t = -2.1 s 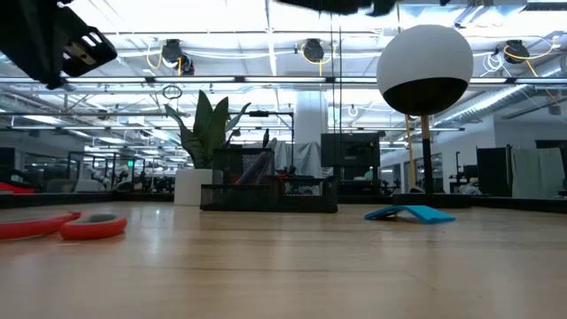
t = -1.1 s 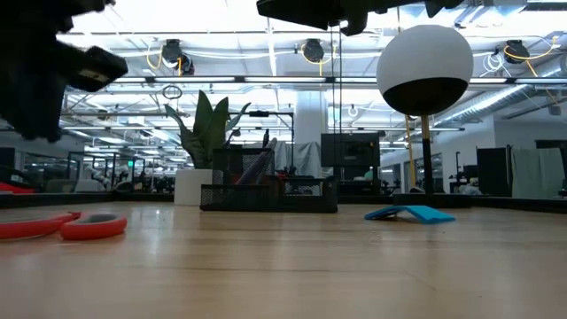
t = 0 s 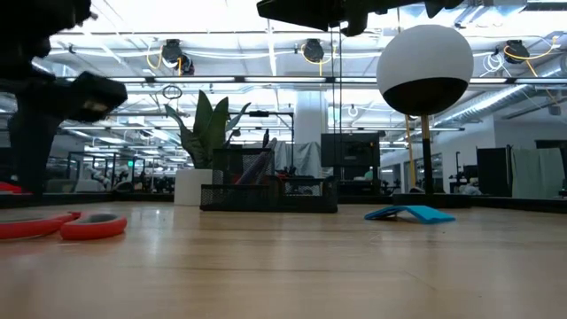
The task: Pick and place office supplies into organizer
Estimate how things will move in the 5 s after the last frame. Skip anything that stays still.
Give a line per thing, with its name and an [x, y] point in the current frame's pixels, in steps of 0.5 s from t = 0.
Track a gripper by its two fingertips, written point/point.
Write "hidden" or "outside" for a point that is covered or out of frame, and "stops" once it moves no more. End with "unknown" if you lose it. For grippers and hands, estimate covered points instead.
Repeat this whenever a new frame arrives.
red-handled scissors: [58, 224] [58, 209] [58, 193] [58, 177] [58, 194] [57, 210] [57, 227] [57, 227] [57, 227] [63, 227] [95, 225]
robot's left gripper: [26, 198]/outside outside outside outside outside outside [36, 102]/outside [75, 178]/[27, 185] [86, 174]/[38, 182] [83, 229]/[32, 241] [124, 217]/[84, 229]
robot's right gripper: [261, 11]/[260, 9] [261, 11]/[260, 9] [261, 11]/[260, 9] [261, 10]/[259, 7] outside stops

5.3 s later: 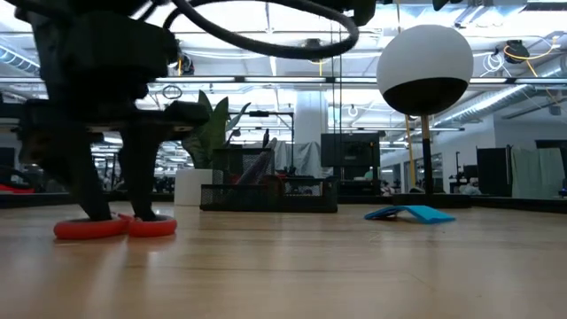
red-handled scissors: [113, 224] [114, 225] [115, 226] [104, 222] [98, 223] stops
robot's left gripper: [140, 247]/[104, 259] [125, 264]/[89, 273] [128, 262]/[102, 269] [124, 221]/[104, 226] [106, 212]/[104, 213] [81, 168]/[63, 169] [67, 96]/[44, 92] outside outside outside outside
robot's right gripper: outside outside outside [261, 1]/outside [261, 2]/outside [261, 2]/outside outside outside outside outside [216, 33]/[210, 33]

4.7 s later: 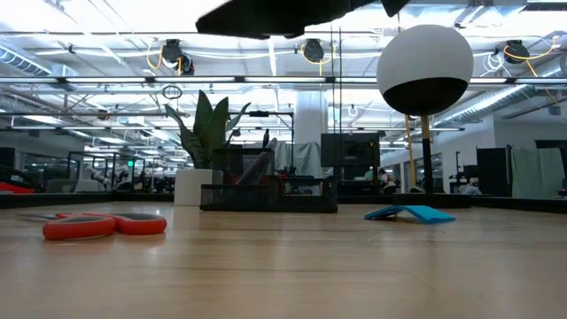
red-handled scissors: [97, 223] [97, 223] [97, 223] [98, 223] [100, 223] [141, 223] [224, 224] [260, 225] stops
robot's left gripper: outside outside [90, 33]/[79, 26] [45, 167]/[35, 165] [24, 237]/[15, 236] [112, 230]/[106, 227] [231, 215]/[229, 214] [241, 165]/[240, 164] [236, 64]/[235, 61] [210, 32]/[209, 28] [202, 35]/[201, 32]
robot's right gripper: [206, 26]/[204, 29] [217, 37]/[210, 36] [217, 40]/[212, 41] [240, 49]/[241, 46] [248, 16]/[248, 15] [249, 19]/[250, 18] [267, 38]/[265, 36] outside [309, 28]/[296, 33] [336, 135]/[315, 134] [317, 144]/[298, 143]

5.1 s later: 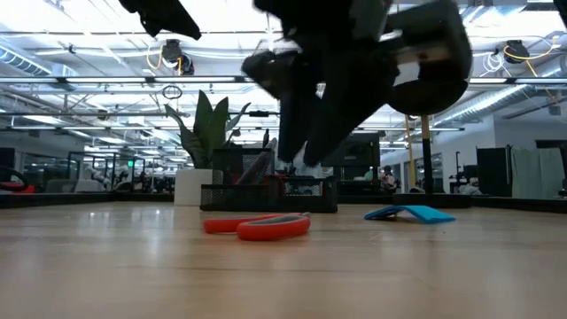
red-handled scissors: [260, 225] [261, 225] [266, 224] [271, 215] [257, 126] [246, 80] [246, 55] [258, 45] [269, 44] [263, 63] [247, 95]
robot's left gripper: [200, 34]/[199, 31] [193, 26]/[191, 22] [193, 26]/[191, 22] [192, 26]/[191, 22] [193, 27]/[191, 23] [181, 10]/[179, 6] outside outside stops
robot's right gripper: [314, 158]/[294, 157] [323, 227]/[301, 223] [316, 233]/[312, 232] [314, 225]/[312, 224] [276, 120]/[275, 120] [235, 72]/[234, 71] [213, 33]/[213, 33] [266, 5]/[266, 5] [271, 6]/[271, 7] [265, 30]/[265, 31] [246, 62]/[246, 63]

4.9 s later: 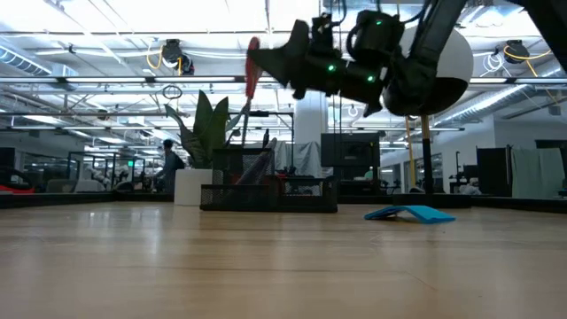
red-handled scissors: [251, 89] [239, 109] [240, 115] [242, 127] [237, 142] [227, 144] stops
robot's left gripper: outside outside outside outside outside outside outside [162, 7]/[157, 1] [151, 29]/[145, 22] [110, 67]/[98, 58] [128, 67]/[121, 52]
robot's right gripper: [252, 53]/[252, 53] [240, 75]/[240, 76] [239, 83]/[239, 84] [239, 93]/[239, 94] [240, 99]/[243, 103] [238, 71]/[241, 76] [244, 44]/[246, 48] [259, 16]/[260, 21] [260, 22]/[261, 27] stops

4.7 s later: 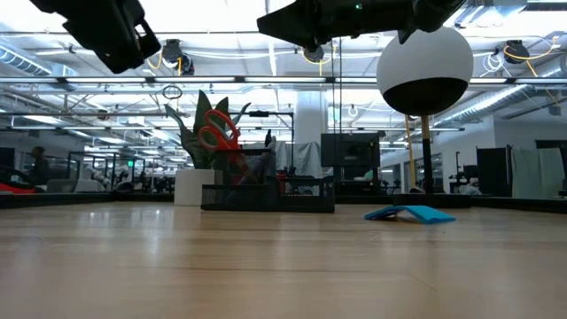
robot's left gripper: [131, 57]/[121, 44] [118, 64]/[111, 48] [53, 87]/[46, 73] [1, 51]/outside outside outside outside outside outside outside outside
robot's right gripper: [260, 22]/[261, 27] [260, 21]/[261, 26] [260, 21]/[261, 26] [260, 21]/[261, 26] [260, 22]/[261, 27] [260, 22]/[261, 27] [259, 20]/[260, 25] [259, 18]/[260, 23] [258, 9]/[258, 14] stops

